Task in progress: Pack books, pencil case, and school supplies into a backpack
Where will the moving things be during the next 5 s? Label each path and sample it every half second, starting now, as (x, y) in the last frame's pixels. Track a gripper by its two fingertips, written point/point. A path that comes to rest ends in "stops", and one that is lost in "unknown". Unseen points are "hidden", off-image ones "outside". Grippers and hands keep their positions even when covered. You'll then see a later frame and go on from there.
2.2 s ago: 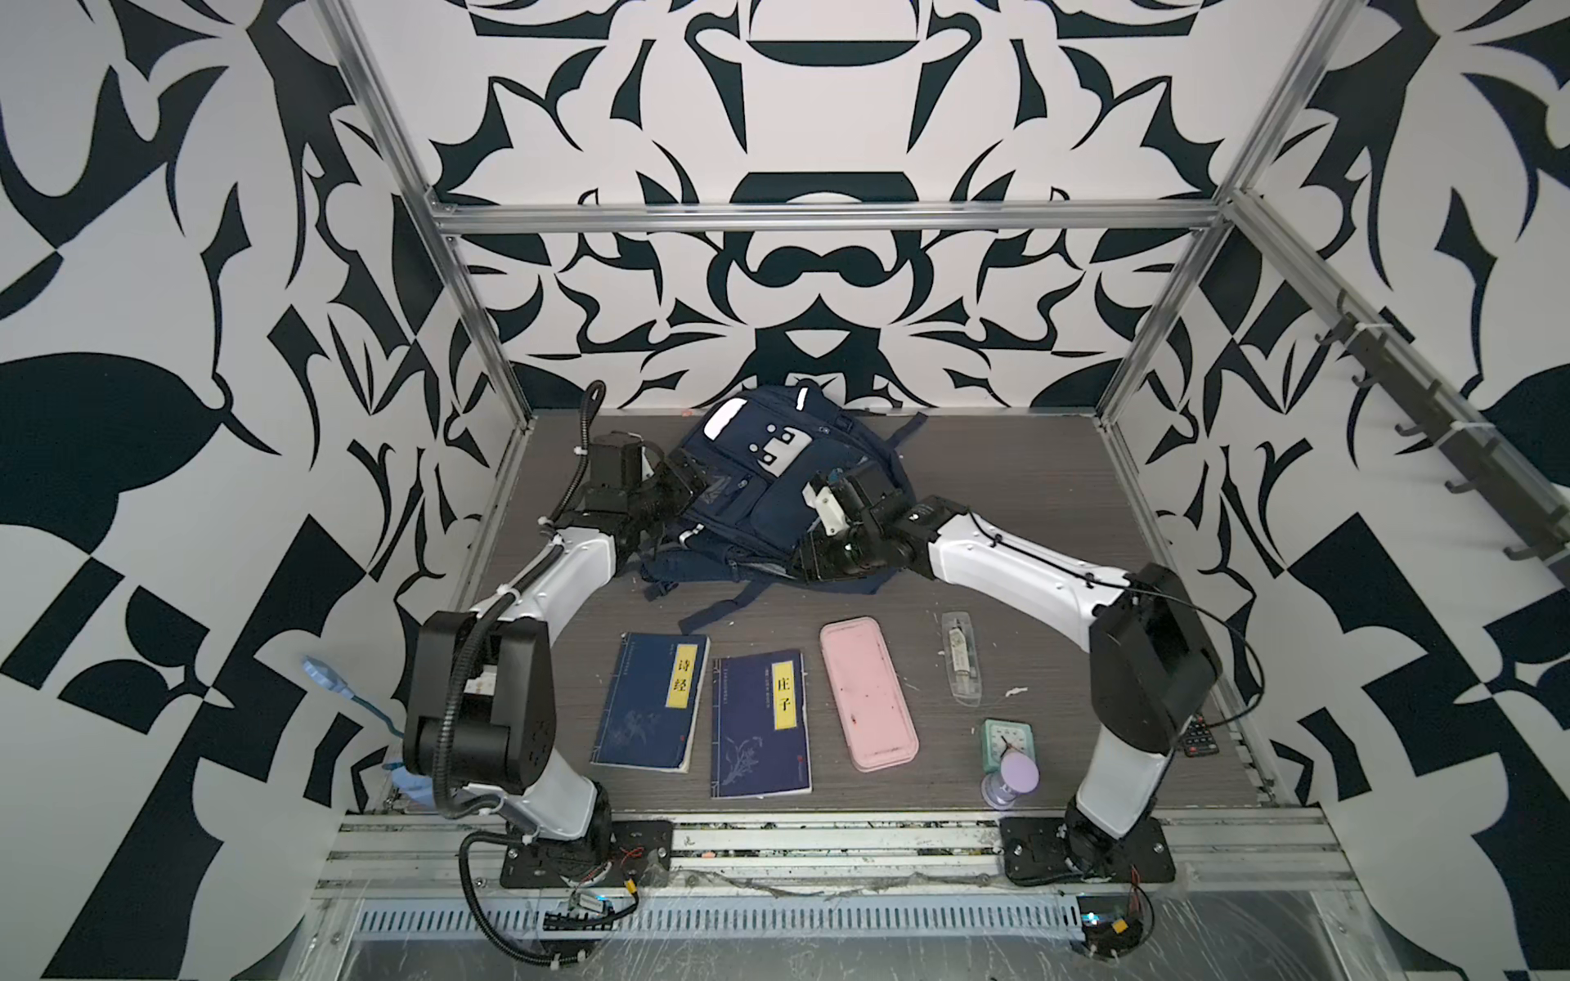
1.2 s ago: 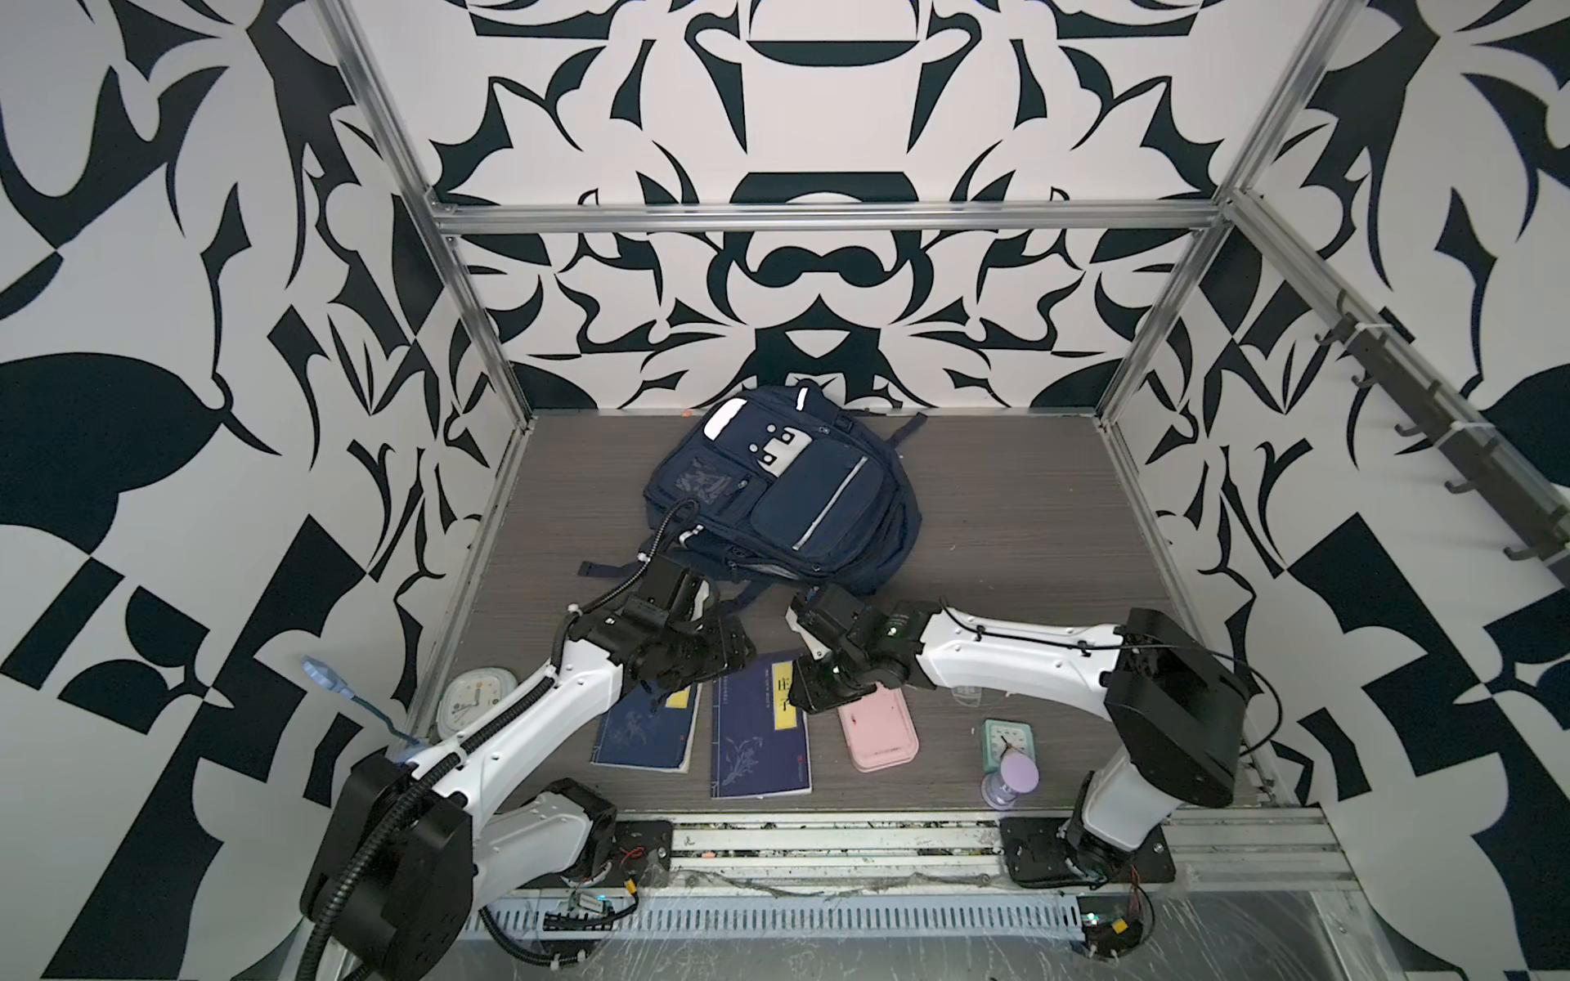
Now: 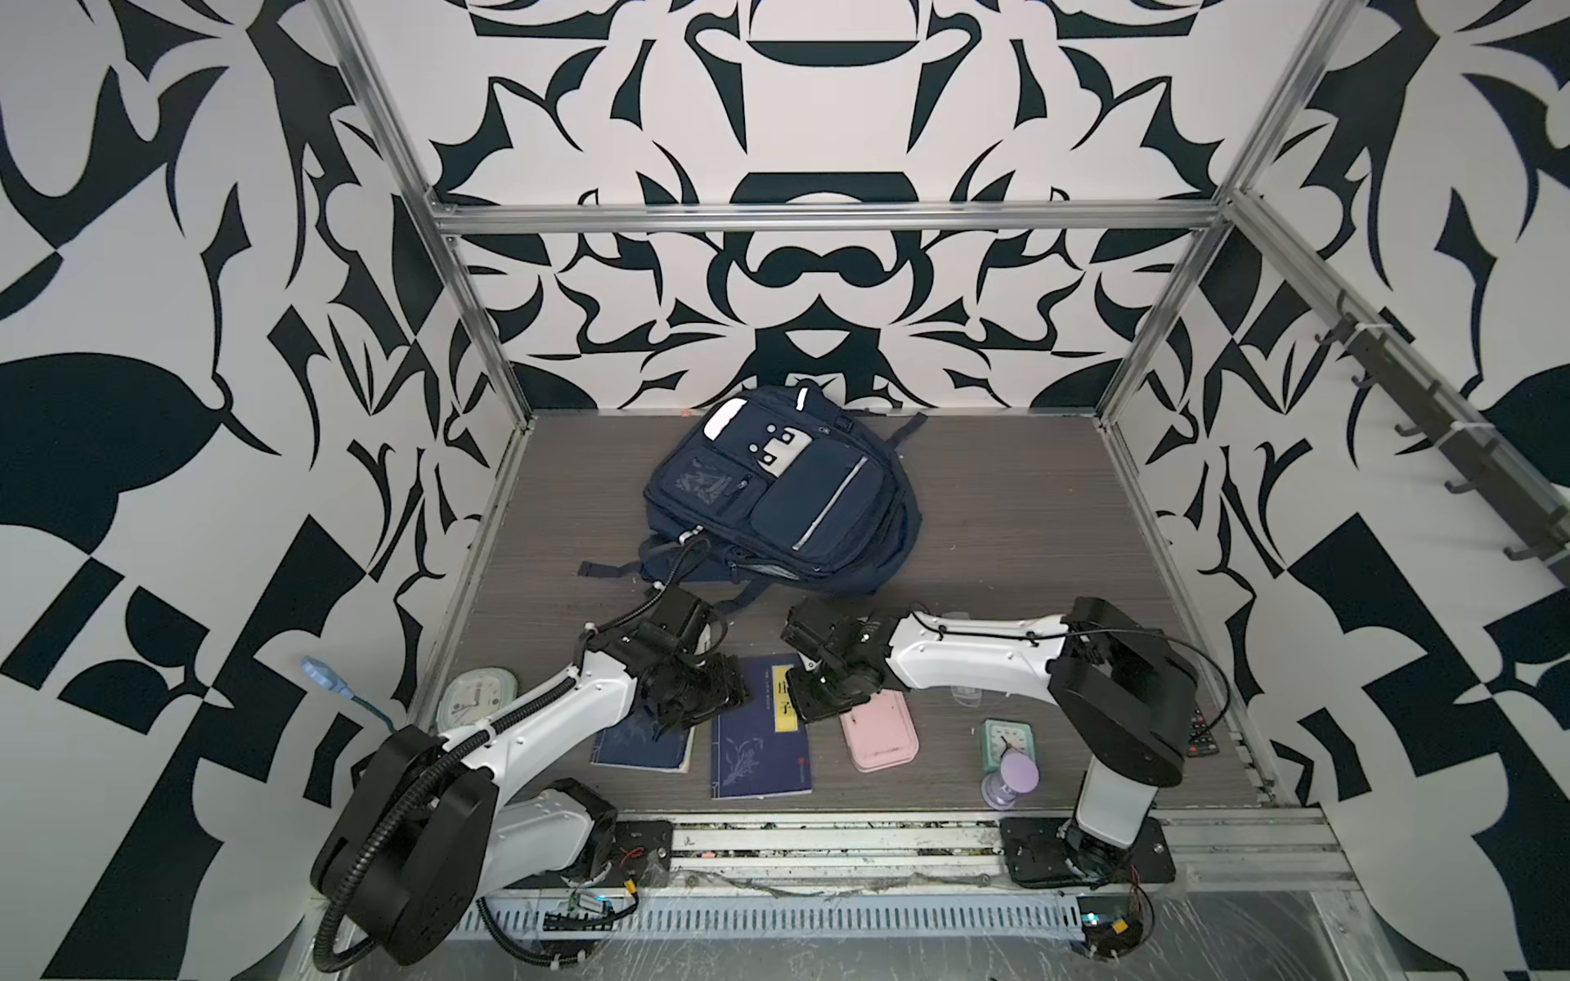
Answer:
purple-navy book with yellow label: (761, 723) (773, 719) (789, 699) (776, 665) (769, 631) (785, 597) (792, 586) (792, 589) (791, 593) (791, 594) (830, 570)
left gripper: (748, 689)/(738, 704) (753, 694)/(743, 704) (767, 694)/(757, 704) (755, 657)/(748, 668) (750, 621)/(745, 633) (769, 586)/(764, 598) (777, 574)/(772, 586) (774, 577)/(770, 589) (773, 582)/(768, 593) (767, 570)/(762, 586) (761, 548)/(756, 568)
right gripper: (790, 704)/(802, 719) (797, 694)/(809, 706) (804, 673)/(816, 685) (798, 653)/(808, 667) (795, 630)/(805, 645) (810, 592)/(819, 608) (809, 575)/(819, 592) (807, 571)/(815, 586) (801, 572)/(809, 584) (800, 572)/(808, 582) (842, 553)/(849, 562)

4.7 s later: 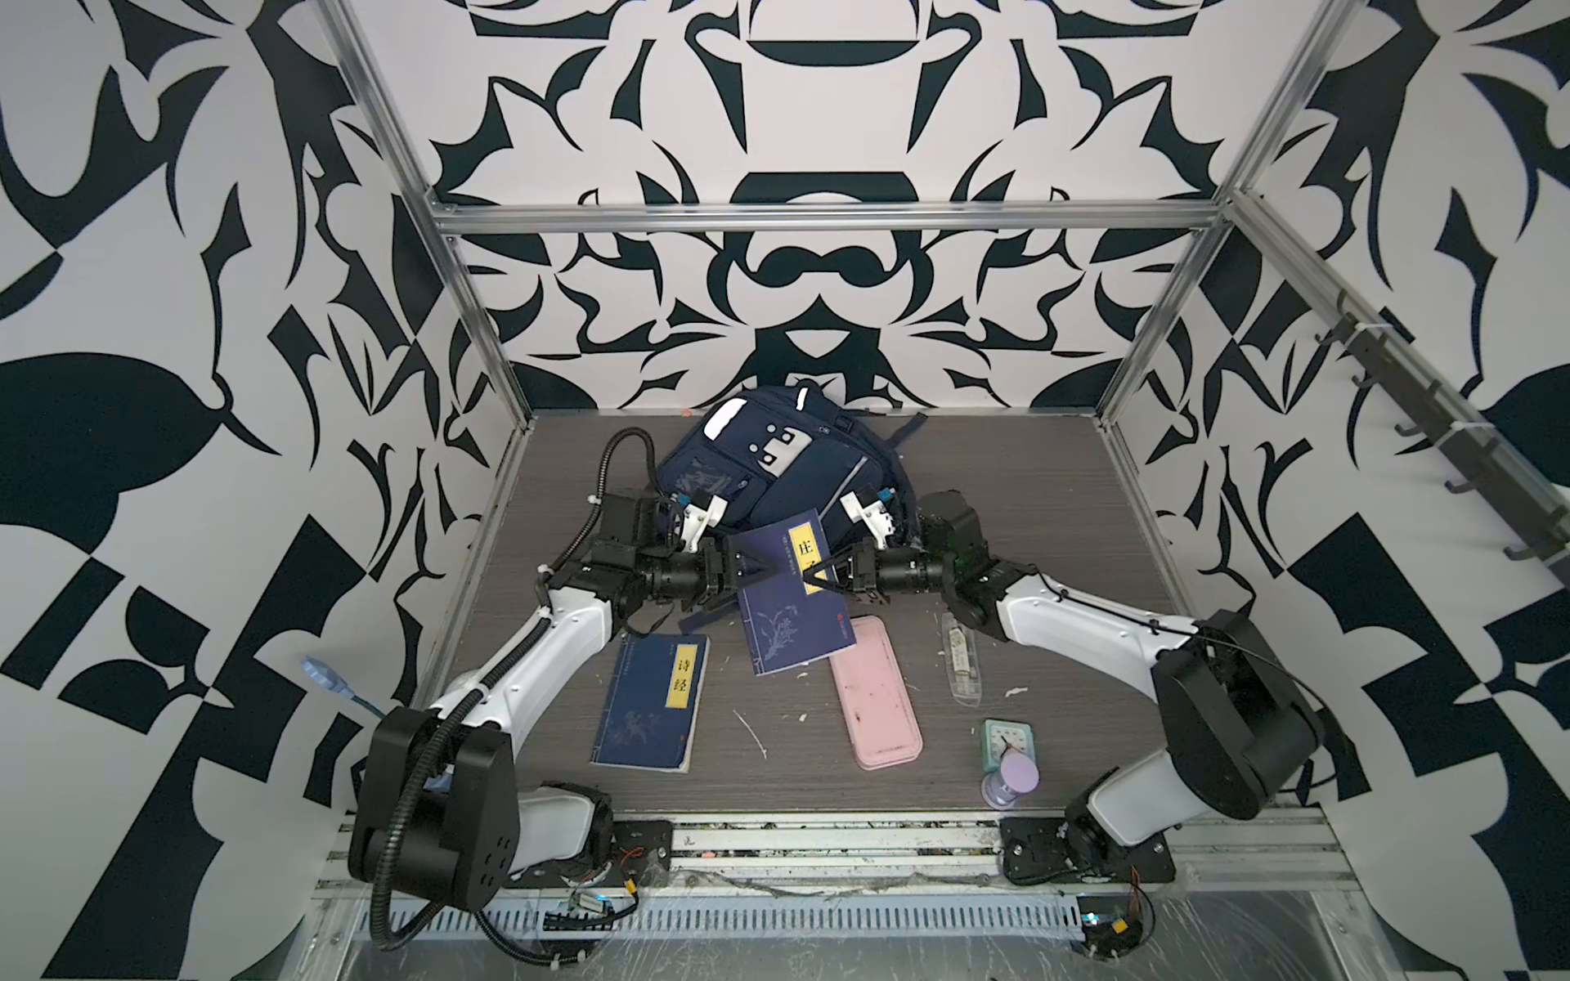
purple-navy book with yellow label: (792, 594) (855, 555) (900, 534) (915, 537) (924, 544) (933, 551) (937, 555) (937, 563) (937, 564) (937, 562) (910, 534)
left gripper: (763, 562)/(758, 581) (759, 540)/(754, 559) (771, 504)/(766, 524) (798, 509)/(791, 527) (827, 526)/(817, 542) (855, 543)/(844, 556) (873, 549)/(861, 562) (873, 549)/(861, 562) (867, 545)/(855, 558) (848, 511)/(836, 519) (826, 476)/(815, 485)
right gripper: (802, 571)/(809, 581) (868, 540)/(876, 550) (915, 520)/(922, 530) (930, 523)/(937, 533) (939, 531)/(946, 541) (948, 538)/(955, 548) (952, 542)/(959, 552) (952, 548)/(959, 558) (952, 549)/(959, 559) (952, 547)/(959, 557) (925, 522)/(933, 531)

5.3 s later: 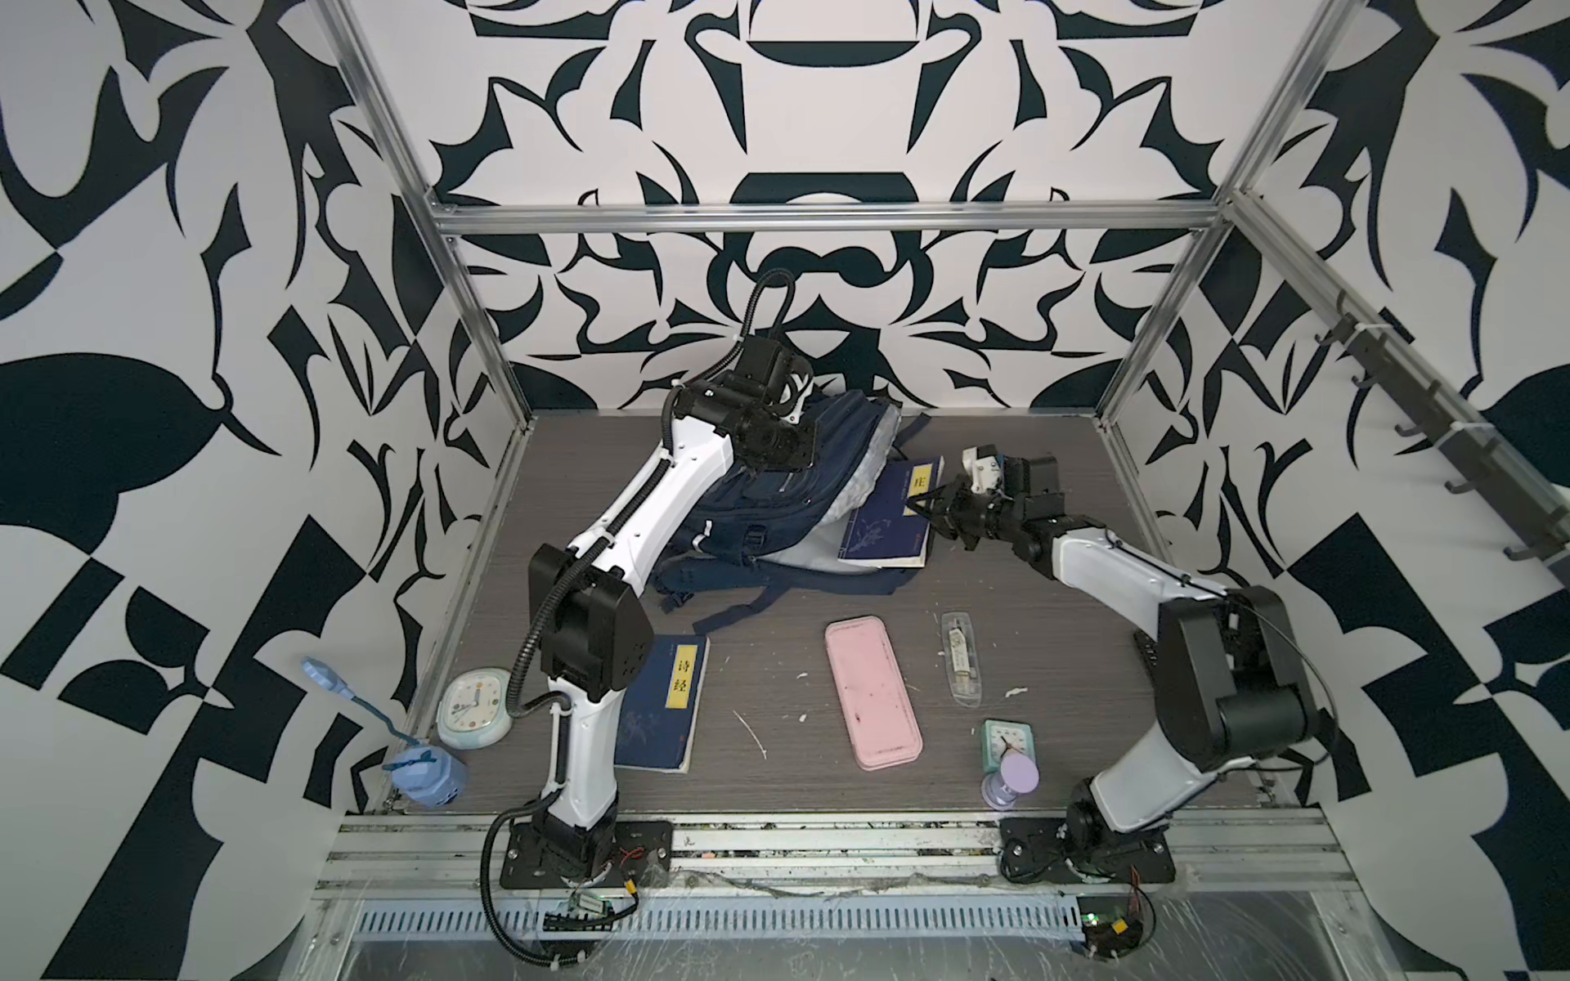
left gripper: (812, 456)/(802, 466) (797, 454)/(788, 464) (791, 454)/(781, 464) (784, 454)/(774, 464) (796, 461)/(786, 472) (812, 470)/(802, 482) (796, 498)/(786, 511) (731, 552)/(721, 569) (676, 602)/(665, 622) (659, 631)/(644, 656) (649, 639)/(632, 666)
right gripper: (905, 503)/(913, 513) (846, 503)/(854, 513) (840, 505)/(849, 516) (833, 507)/(845, 519) (842, 526)/(855, 540) (856, 548)/(868, 566) (842, 578)/(855, 597) (789, 618)/(802, 637) (741, 654)/(756, 673) (718, 674)/(735, 692) (711, 684)/(728, 701)

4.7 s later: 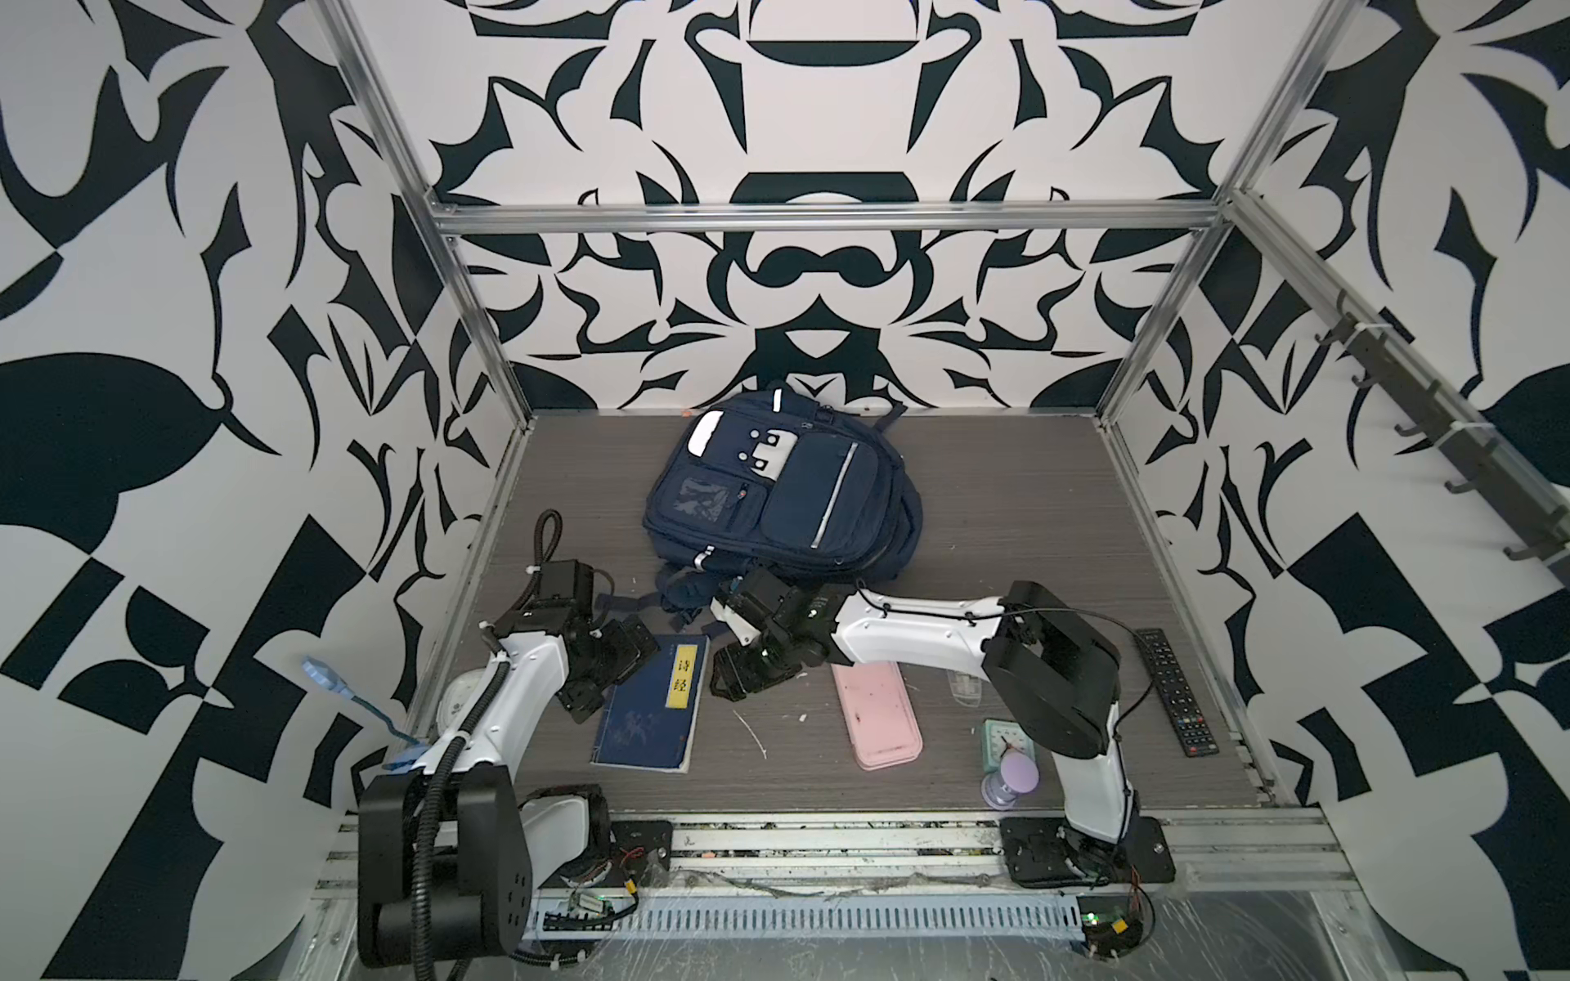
dark blue book with yellow label: (652, 701) (656, 702) (674, 708) (714, 703) (741, 692) (746, 689) (746, 689) (746, 689) (750, 690) (757, 692) (762, 694)
left gripper: (652, 643)/(635, 670) (651, 639)/(634, 666) (671, 648)/(654, 673) (714, 648)/(699, 671) (739, 642)/(725, 664) (741, 645)/(727, 666) (737, 650)/(725, 670) (735, 657)/(723, 674) (732, 667)/(719, 684) (730, 678)/(717, 696) (733, 681)/(721, 700)
right gripper: (709, 682)/(726, 699) (712, 684)/(729, 701) (714, 684)/(729, 701) (745, 674)/(760, 690) (779, 646)/(791, 661) (786, 651)/(798, 666) stops

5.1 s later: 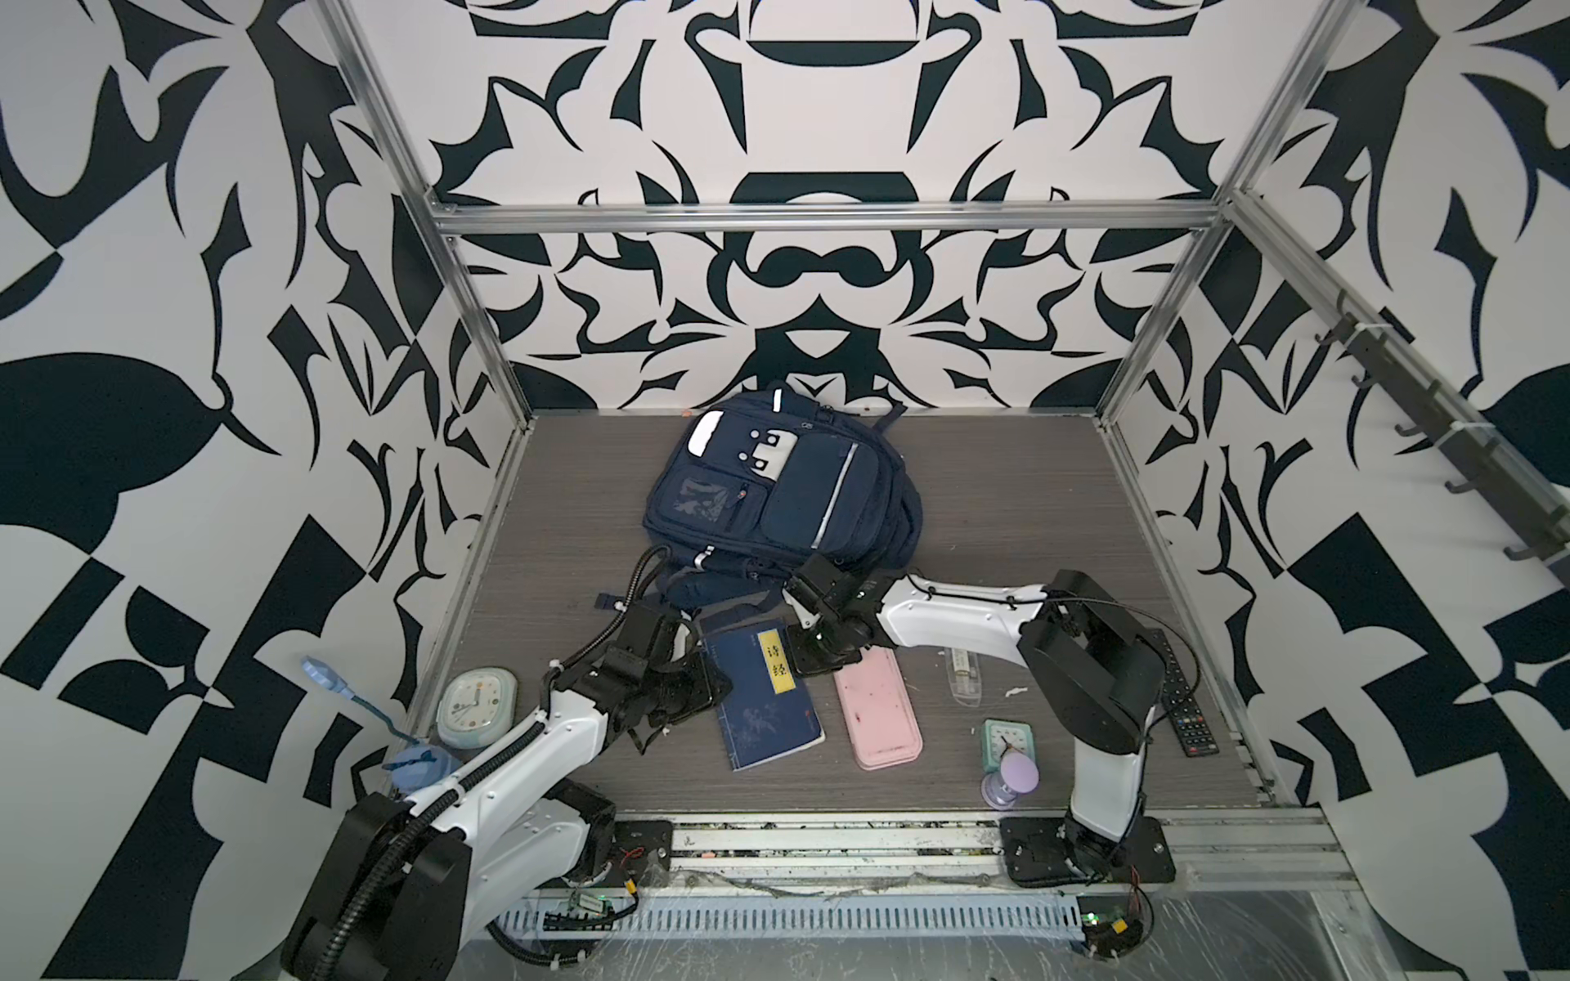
dark blue book with yellow label: (763, 694) (767, 690) (766, 691) (768, 692) (766, 674) (775, 643) (801, 620) (807, 610) (808, 605) (827, 590) (845, 575)
left gripper: (734, 682)/(721, 701) (740, 672)/(729, 691) (742, 675)/(732, 694) (742, 678)/(732, 694) (740, 661)/(731, 676) (750, 628)/(743, 642) (774, 602)/(769, 614) (777, 595)/(772, 608) (773, 591)/(768, 603) (772, 577)/(767, 592) (771, 563)/(766, 581)
right gripper: (790, 662)/(802, 677) (792, 662)/(804, 677) (791, 662)/(803, 677) (786, 663)/(798, 678) (784, 660)/(796, 675) (801, 631)/(813, 647) (826, 589)/(836, 606) (816, 581)/(825, 594) (825, 577)/(833, 587) (844, 567)/(851, 577) (862, 558)/(870, 567)

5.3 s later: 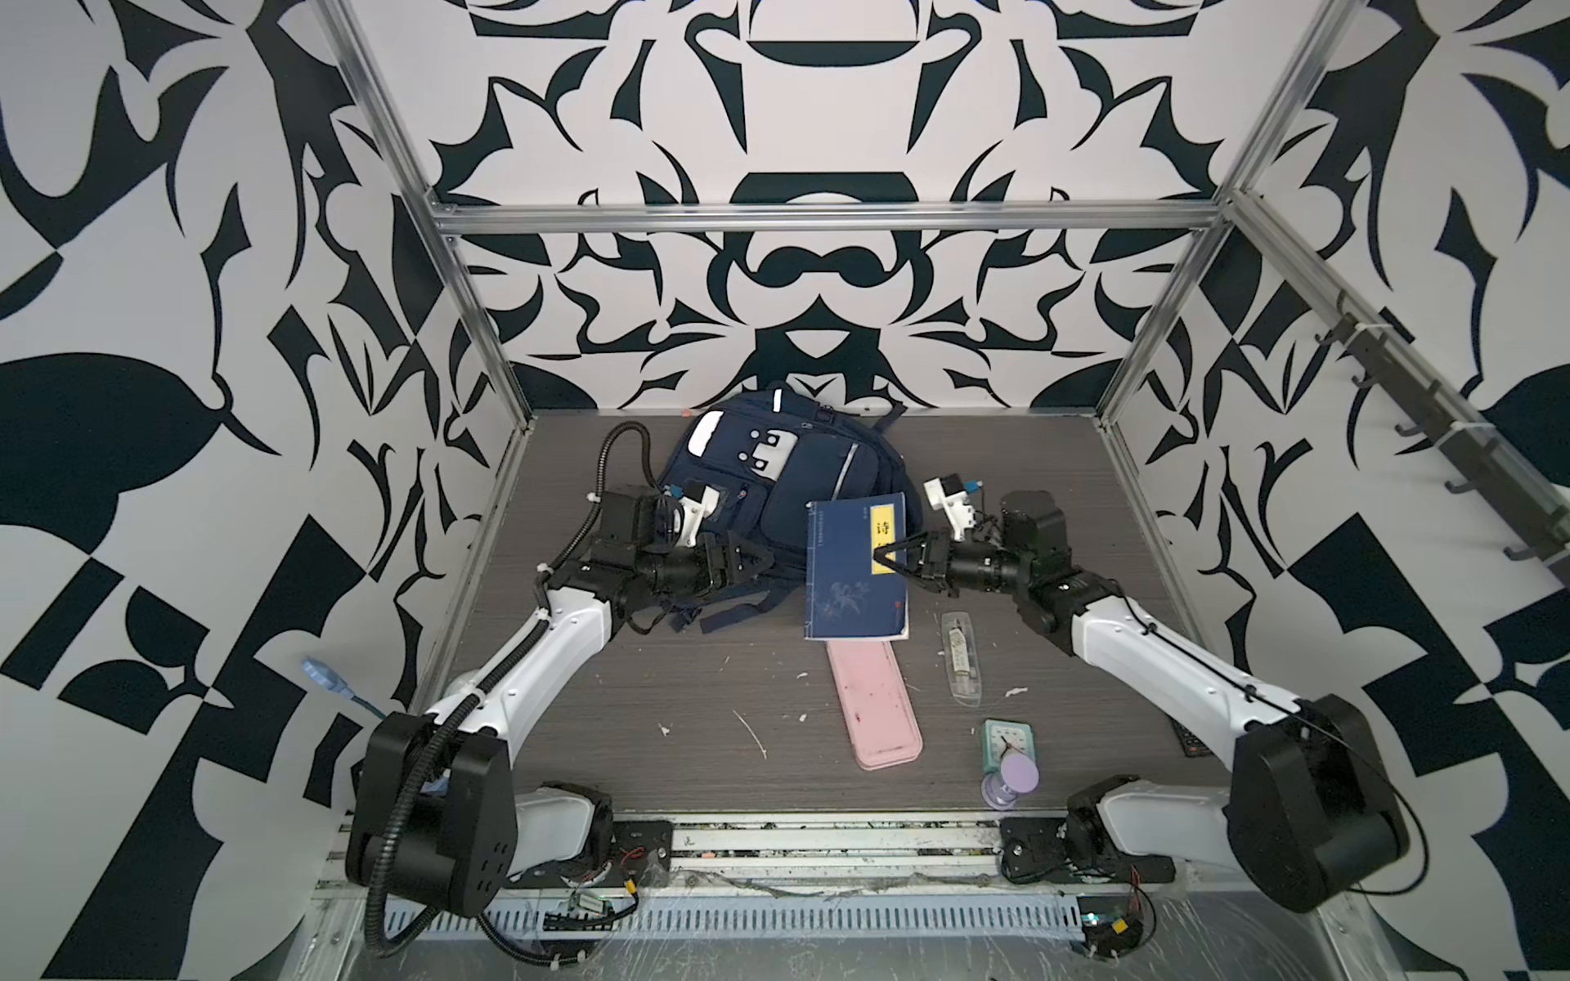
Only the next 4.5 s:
dark blue book with yellow label: (856, 567) (932, 551) (955, 565) (955, 566) (948, 560) (910, 533) (847, 512) hidden hidden hidden
left gripper: (770, 554)/(765, 574) (810, 532)/(799, 547) (855, 536)/(840, 547) (862, 529)/(848, 539) (855, 507)/(842, 517) (824, 478)/(812, 488) (803, 461)/(791, 471) stops
right gripper: (873, 552)/(881, 562) (949, 537)/(956, 546) (971, 550)/(978, 560) (970, 551)/(977, 561) (963, 546)/(970, 555) (926, 519)/(934, 529) (873, 505)/(880, 514) (832, 511)/(841, 518) stops

